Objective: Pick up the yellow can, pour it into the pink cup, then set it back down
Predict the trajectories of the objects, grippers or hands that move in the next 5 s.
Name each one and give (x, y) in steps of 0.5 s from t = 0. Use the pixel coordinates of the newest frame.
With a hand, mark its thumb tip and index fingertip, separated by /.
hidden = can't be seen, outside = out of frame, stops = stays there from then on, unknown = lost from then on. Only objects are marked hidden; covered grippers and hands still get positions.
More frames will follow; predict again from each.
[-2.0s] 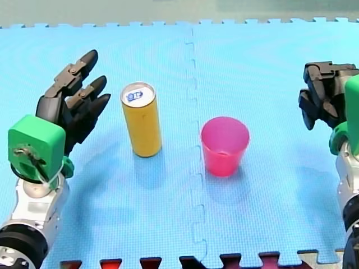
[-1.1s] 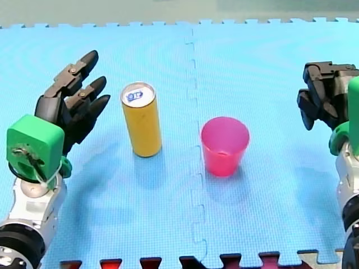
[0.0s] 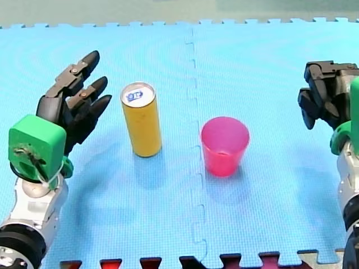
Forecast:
left robot hand: (111, 96)/(98, 52) (111, 96)/(98, 53) (111, 96)/(98, 53) (109, 96)/(96, 54) (110, 97)/(97, 55) (114, 99)/(102, 57) (115, 101)/(103, 59) (116, 104)/(104, 62) (123, 120)/(116, 78) (126, 126)/(118, 80) (128, 126)/(119, 80)

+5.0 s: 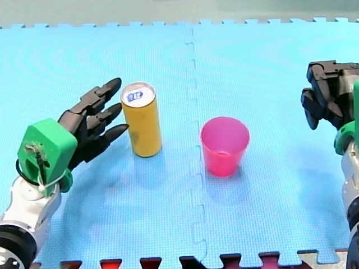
left robot hand: (128, 126)/(119, 80) (131, 121)/(122, 73) (141, 126)/(132, 76) (148, 132)/(138, 80) (146, 129)/(136, 78) (142, 126)/(132, 75) (136, 127)/(125, 75) (133, 124)/(122, 74) (133, 122)/(122, 74) (136, 122)/(125, 74) (145, 128)/(136, 80)
right robot hand: (314, 128)/(342, 116) (315, 129)/(343, 116) (317, 129)/(344, 117) (318, 129)/(346, 118) (320, 130)/(348, 118) (322, 130)/(351, 118) (324, 129)/(353, 117) (325, 129)/(354, 117) stops

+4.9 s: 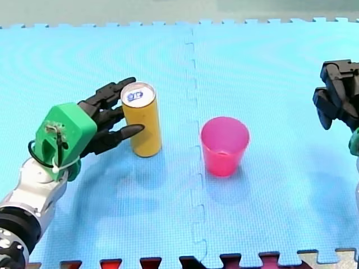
left robot hand: (144, 127)/(135, 79) (149, 130)/(140, 81) (151, 132)/(141, 82) (142, 128)/(131, 79) (135, 131)/(125, 81) (132, 132)/(121, 83) (133, 128)/(123, 81) (135, 124)/(126, 78) (143, 127)/(133, 80) (151, 129)/(141, 81) (152, 127)/(142, 80)
right robot hand: (327, 128)/(356, 117) (328, 128)/(357, 117) (329, 129)/(358, 117) (331, 129)/(358, 118) (332, 129)/(358, 118) (332, 129)/(358, 118) (332, 129)/(358, 118) stops

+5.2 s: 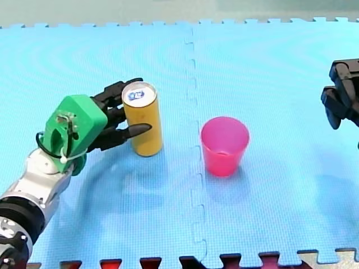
yellow can: (143, 119) (143, 119) (143, 119) (143, 119) (143, 119) (143, 119) (144, 119) (144, 120) (142, 120) (138, 119) (133, 117)
left robot hand: (151, 126)/(142, 80) (143, 121)/(134, 77) (145, 122)/(136, 78) (146, 123)/(139, 79) (148, 121)/(140, 78) (151, 120)/(143, 79) (153, 123)/(147, 83) (154, 125)/(147, 88) (151, 125)/(143, 90) (147, 124)/(139, 91) (142, 122)/(134, 89)

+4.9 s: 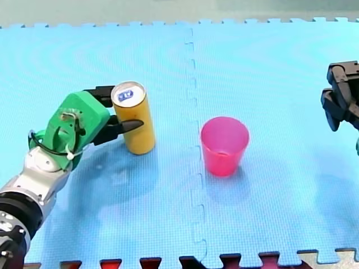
yellow can: (134, 118) (131, 115) (131, 111) (135, 102) (139, 97) (145, 93) (152, 87) (159, 83) (164, 82) (175, 86) (183, 88)
left robot hand: (143, 123)/(135, 90) (139, 120)/(132, 87) (139, 115)/(132, 83) (141, 107)/(134, 73) (146, 103)/(139, 67) (152, 99)/(145, 63) (159, 94)/(153, 57) (166, 89)/(161, 51) (170, 88)/(165, 50) (181, 90)/(176, 52) (188, 91)/(182, 54)
right robot hand: (334, 130)/(358, 118) (332, 131)/(358, 118) (330, 131)/(356, 118) (327, 129)/(352, 117) (323, 129)/(348, 117) (319, 130)/(343, 117) (314, 130)/(337, 118) (310, 131)/(332, 120) stops

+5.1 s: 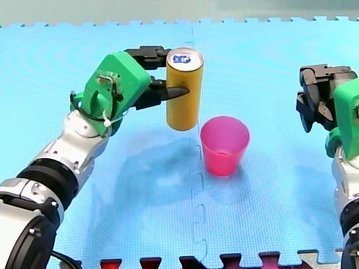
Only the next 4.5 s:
yellow can: (184, 89) (185, 92) (182, 99) (178, 96) (180, 91) (189, 78) (202, 88) (230, 115) (246, 116) (259, 114)
left robot hand: (189, 91)/(183, 54) (192, 96)/(186, 58) (191, 109)/(191, 66) (188, 113)/(190, 67) (189, 109)/(192, 61) (199, 97)/(203, 46) (202, 102)/(210, 58) (198, 101)/(208, 78) (196, 99)/(206, 81) (189, 98)/(198, 83)

